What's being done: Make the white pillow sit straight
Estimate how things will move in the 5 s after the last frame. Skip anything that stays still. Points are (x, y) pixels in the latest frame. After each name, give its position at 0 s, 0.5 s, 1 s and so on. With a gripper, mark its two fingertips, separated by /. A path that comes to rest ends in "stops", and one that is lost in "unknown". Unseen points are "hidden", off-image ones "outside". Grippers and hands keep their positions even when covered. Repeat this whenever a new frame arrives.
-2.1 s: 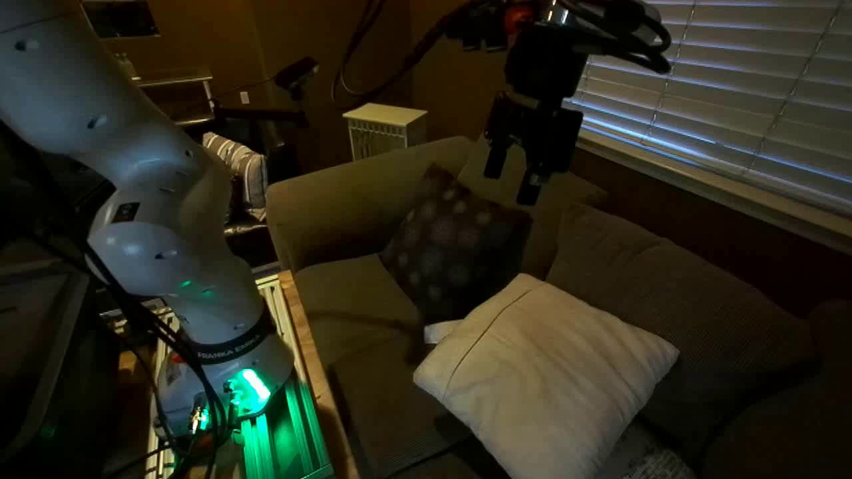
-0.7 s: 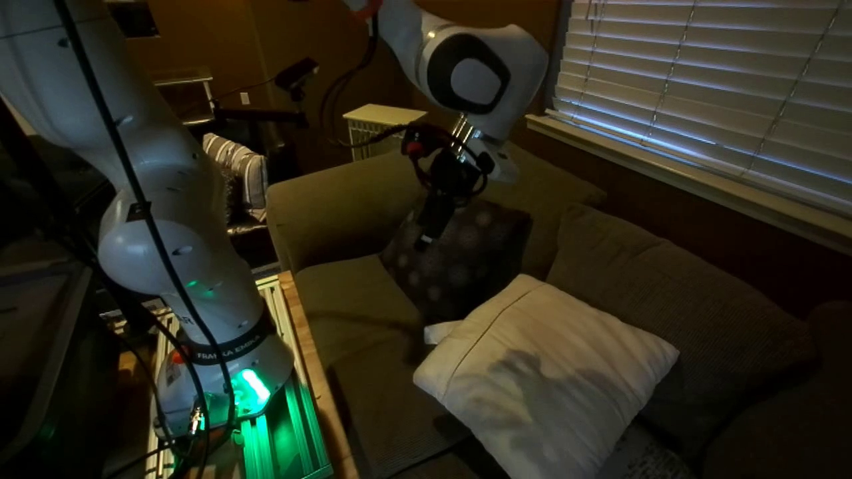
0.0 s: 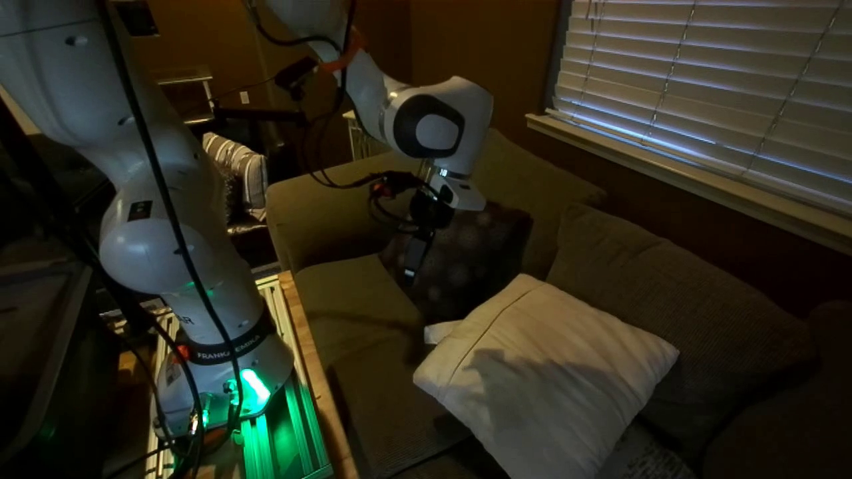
gripper: (408, 285)/(418, 268) (408, 297)/(418, 280) (409, 300)/(419, 283) (425, 303)/(428, 281) (428, 324)/(432, 298) (408, 365)/(420, 341) (407, 371)/(422, 353) (413, 370)/(425, 352) (420, 363)/(429, 345) (420, 377)/(429, 358) (431, 379)/(439, 357)

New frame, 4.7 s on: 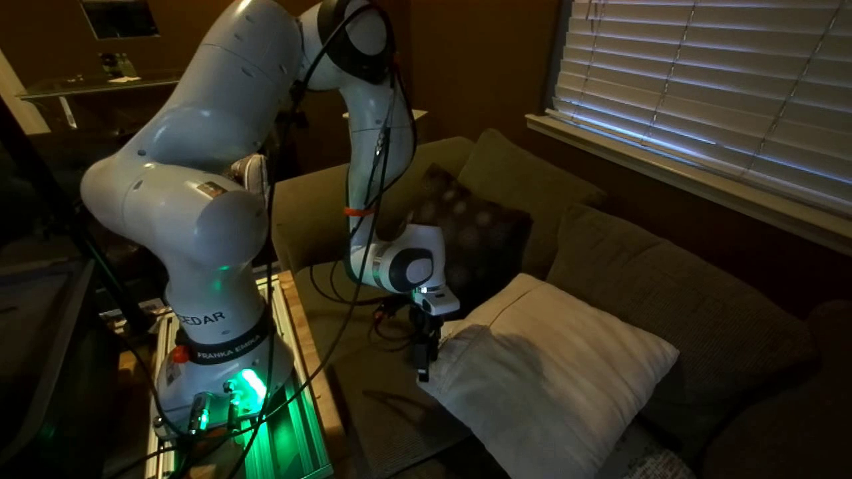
white pillow with seashell print: (546, 375) (546, 375) (546, 375) (545, 374) (545, 374) (549, 377) (560, 382) (583, 386) (579, 394) (588, 400) (607, 377)
gripper: (425, 379)/(434, 359) (436, 378)/(440, 354) (432, 386)/(432, 360) (434, 389)/(434, 374) (430, 378)/(430, 374) (441, 377)/(441, 374) (465, 349)/(466, 348) (490, 336)/(491, 335) (488, 340)/(489, 339) (508, 326)/(509, 326) (556, 279)/(556, 280)

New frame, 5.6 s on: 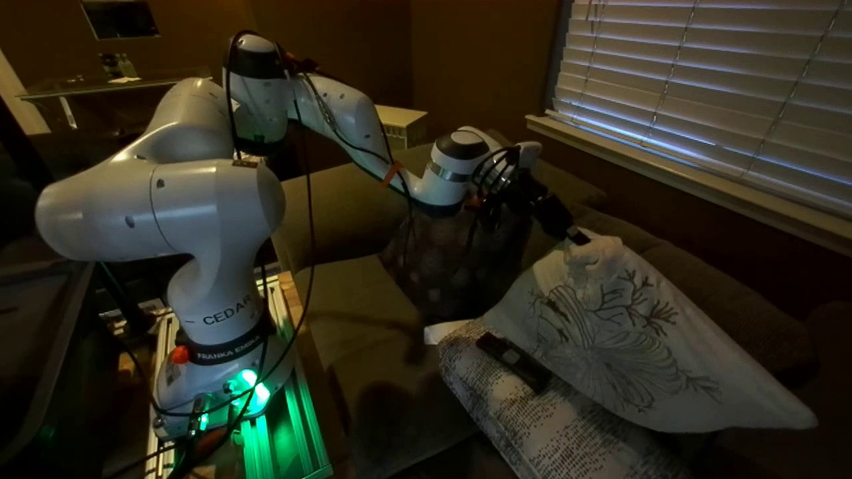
white pillow with seashell print: (631, 346) (633, 324) (635, 304) (632, 298) (629, 293) stops
gripper: (586, 240)/(585, 243) (596, 217)/(595, 220) (599, 207)/(598, 210) (595, 191)/(595, 195) (588, 191)/(588, 195) (589, 187)/(588, 199) (585, 172)/(582, 201) (587, 156)/(579, 185) (590, 160)/(576, 184) (587, 177)/(564, 192) (566, 206)/(539, 211)

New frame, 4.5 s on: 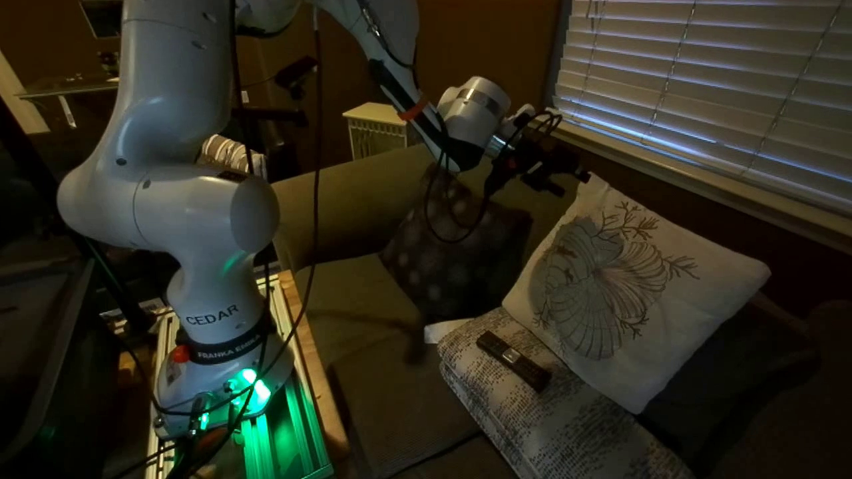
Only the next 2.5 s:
gripper: (586, 179)/(563, 193) (564, 209)/(537, 212) (532, 242)/(509, 236) (520, 251)/(503, 242) (537, 257)/(511, 246) (532, 263)/(503, 251)

